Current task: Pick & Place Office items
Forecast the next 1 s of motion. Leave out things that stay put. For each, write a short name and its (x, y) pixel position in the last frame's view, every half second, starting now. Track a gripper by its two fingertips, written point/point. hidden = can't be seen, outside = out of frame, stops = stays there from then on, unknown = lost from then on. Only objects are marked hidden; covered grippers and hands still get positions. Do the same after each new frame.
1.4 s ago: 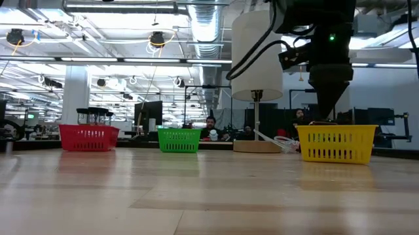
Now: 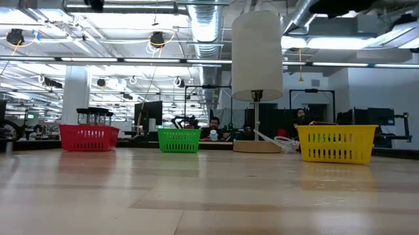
robot's left gripper: outside (119, 15)/(119, 15) (112, 51)/(112, 51)
robot's right gripper: (309, 11)/(309, 11) (316, 28)/(316, 28) (329, 48)/(329, 48)

